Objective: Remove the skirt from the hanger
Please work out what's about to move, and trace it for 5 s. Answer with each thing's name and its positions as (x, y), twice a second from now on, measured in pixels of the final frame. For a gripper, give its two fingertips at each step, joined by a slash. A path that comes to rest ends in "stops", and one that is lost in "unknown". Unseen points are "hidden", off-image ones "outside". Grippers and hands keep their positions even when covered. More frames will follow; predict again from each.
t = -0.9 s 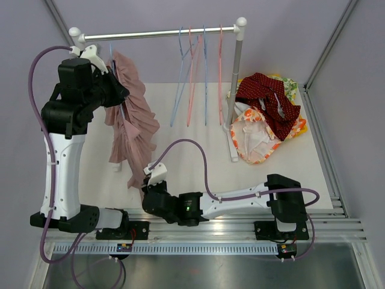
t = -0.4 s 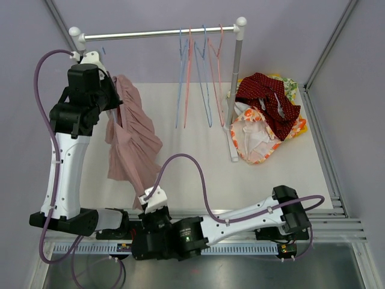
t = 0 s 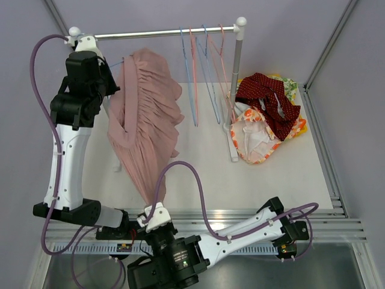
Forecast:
pink ruffled skirt: (145, 117) (134, 113) (128, 113) (134, 127) (150, 152) (158, 158) (167, 162) (192, 161) (239, 150) (270, 121) (272, 123)
blue wire hanger: (105, 84) (103, 96) (102, 111) (110, 135) (121, 153) (124, 96) (142, 73) stops
robot's left gripper: (109, 79)/(110, 79) (104, 66)/(104, 66) (101, 85)/(101, 85) (119, 126)/(119, 126) (130, 149)/(130, 149) (129, 85)/(129, 85) (146, 67)/(146, 67) (139, 85)/(153, 82) (126, 135)/(146, 132) (125, 150)/(144, 148) (124, 150)/(143, 147)
robot's right gripper: (151, 210)/(151, 210) (154, 227)/(154, 227) (168, 194)/(168, 194) (164, 148)/(164, 148) (180, 133)/(180, 133) (212, 170)/(212, 170) (221, 169)/(221, 169) (239, 134)/(239, 134) (287, 74)/(287, 74) (317, 14)/(317, 14) (278, 47)/(278, 47)

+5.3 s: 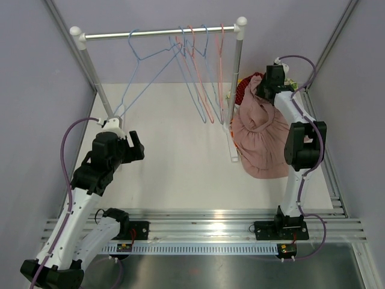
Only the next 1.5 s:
robot's left gripper: (124, 150)/(143, 147) (121, 149)/(143, 146) (103, 152)/(126, 148) (103, 153)/(125, 149)
robot's right gripper: (259, 92)/(266, 95) (280, 74)/(301, 84) (273, 153)/(289, 154) (272, 158)/(288, 158)

